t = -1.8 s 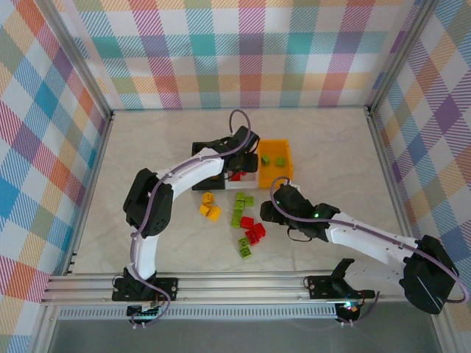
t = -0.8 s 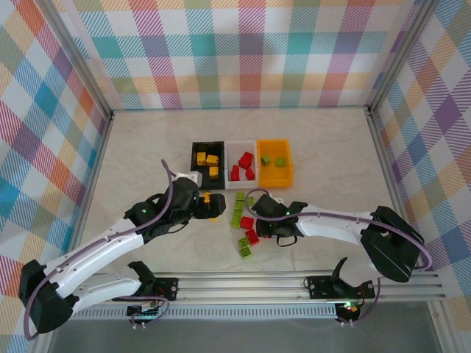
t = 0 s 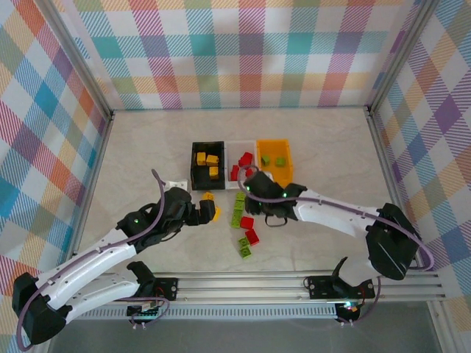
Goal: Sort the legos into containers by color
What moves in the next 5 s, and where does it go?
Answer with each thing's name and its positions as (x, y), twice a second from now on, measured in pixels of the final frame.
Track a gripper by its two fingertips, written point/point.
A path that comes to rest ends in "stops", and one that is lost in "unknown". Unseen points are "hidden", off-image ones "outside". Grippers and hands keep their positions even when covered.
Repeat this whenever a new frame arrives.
green lego brick: (245, 252) (245, 252) hidden hidden hidden hidden hidden hidden hidden (277, 166) (277, 166)
robot's left gripper: (184, 206)/(210, 205) (184, 212)/(210, 210) (201, 220)/(226, 224) (235, 242)/(255, 257) (221, 236)/(236, 247) (222, 241)/(237, 250) (224, 241)/(232, 245) (243, 183)/(252, 185) (266, 163)/(280, 165) (241, 156)/(267, 157) (181, 198)/(206, 195)
robot's right gripper: (251, 204)/(259, 204) (231, 160)/(242, 160) (239, 167)/(257, 168) (261, 191)/(280, 193) (265, 190)/(284, 192) (266, 191)/(285, 194) (266, 190)/(285, 193) (274, 195)/(293, 199) (274, 201)/(293, 204) (257, 216)/(275, 214) (234, 248)/(249, 242)

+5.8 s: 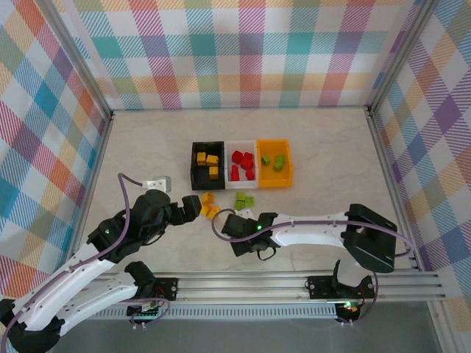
green lego brick: hidden hidden hidden (236, 238) (236, 238) hidden hidden hidden hidden (268, 168) hidden
robot's left gripper: (169, 203)/(196, 199) (168, 204)/(195, 200) (169, 207)/(195, 203) (176, 214)/(202, 211) (176, 217)/(202, 214) (169, 216)/(195, 213) (169, 217)/(195, 213) (169, 217)/(195, 213) (171, 218)/(197, 215) (176, 218)/(202, 216) (178, 215)/(204, 213)
robot's right gripper: (238, 246)/(256, 238) (244, 244)/(254, 240) (260, 233)/(268, 230) (236, 170)/(244, 169) (231, 173)/(249, 171) (229, 245)/(247, 237) (230, 240)/(242, 235) (236, 230)/(244, 228) (267, 170)/(275, 171) (261, 158)/(279, 160) (245, 208)/(267, 207)

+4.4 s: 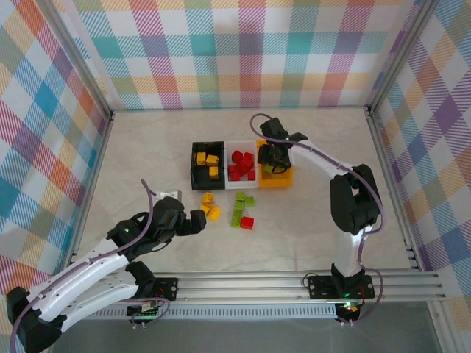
red lego brick: (247, 223) (247, 223) (251, 224) (259, 228) (258, 228) hidden (239, 165) (245, 168) (246, 167) (246, 167) hidden
robot's left gripper: (174, 219)/(200, 216) (178, 216)/(204, 213) (177, 215)/(203, 212) (178, 216)/(204, 213) (183, 216)/(208, 213) (184, 217)/(209, 215) (192, 218)/(218, 219) (232, 211)/(249, 218) (234, 217)/(243, 221) (231, 217)/(238, 220) (263, 159)/(270, 160)
robot's right gripper: (264, 159)/(280, 161) (247, 197)/(269, 196) (244, 219)/(262, 218) (252, 222)/(264, 222) (250, 215)/(261, 214) (229, 158)/(239, 158) (227, 149)/(246, 150) (259, 170)/(281, 173) (270, 177)/(292, 180) (278, 177)/(301, 182) (283, 184)/(305, 191)

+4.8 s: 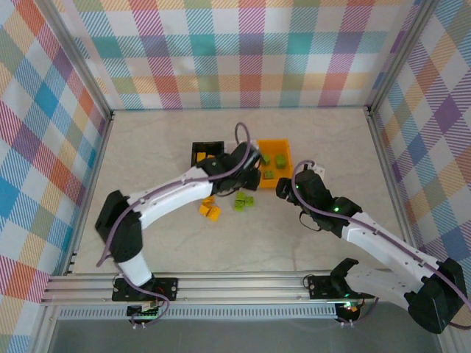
yellow lego brick: (213, 213) (213, 213) (213, 213) (213, 213) hidden hidden hidden hidden (207, 168) stops
robot's left gripper: (248, 176)/(255, 178) (269, 152)/(279, 154) (238, 161)/(264, 162) (195, 210)/(221, 210) (209, 213)/(230, 215) (217, 210)/(234, 213) (219, 211)/(227, 213) (206, 160)/(214, 160) (198, 160)/(219, 158) (182, 203)/(206, 196) (181, 211)/(204, 203)
robot's right gripper: (283, 183)/(305, 189) (281, 187)/(303, 193) (273, 193)/(294, 198) (266, 197)/(287, 201) (265, 193)/(286, 197) (266, 193)/(287, 197) (267, 191)/(289, 195) (267, 191)/(289, 195) (268, 189)/(290, 194) (261, 196)/(283, 199) (243, 201)/(264, 202)

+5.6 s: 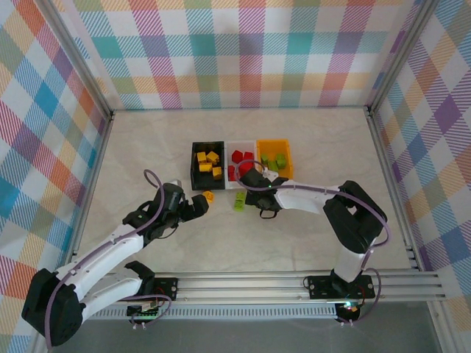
green lego brick: hidden (269, 213) hidden hidden hidden hidden (271, 154) stops
robot's left gripper: (180, 210)/(203, 203) (180, 210)/(203, 202) (179, 210)/(202, 202) (178, 211)/(201, 204) (177, 215)/(201, 207) (188, 212)/(210, 212) (195, 206)/(207, 206) (195, 198)/(203, 198) (205, 160)/(213, 159) (196, 157)/(220, 154) (192, 180)/(217, 176)
robot's right gripper: (254, 198)/(271, 202) (262, 207)/(283, 210) (265, 209)/(274, 211) (269, 158)/(278, 160) (262, 151)/(282, 155) (262, 181)/(283, 184) (262, 175)/(283, 180) (266, 180)/(287, 185) (271, 184)/(292, 190) (272, 186)/(293, 192) (264, 192)/(285, 197)

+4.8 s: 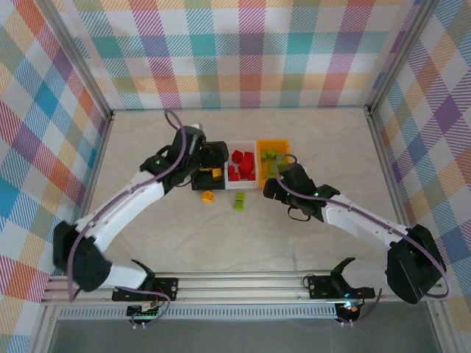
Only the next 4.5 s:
green lego brick: (238, 205) (238, 205) hidden hidden hidden hidden hidden (265, 162) (265, 162) hidden
robot's left gripper: (196, 155)/(222, 150) (181, 210)/(205, 204) (175, 212)/(200, 205) (173, 212)/(198, 206) (173, 212)/(199, 206) (174, 209)/(200, 203) (174, 210)/(199, 203) (173, 211)/(198, 204) (172, 214)/(197, 207) (175, 211)/(200, 204)
robot's right gripper: (269, 188)/(290, 193) (254, 200)/(275, 203) (231, 200)/(252, 200) (238, 207)/(252, 206) (241, 205)/(249, 205) (266, 167)/(274, 168) (251, 164)/(272, 164) (233, 201)/(253, 199) (236, 195)/(246, 194) (254, 184)/(262, 184)

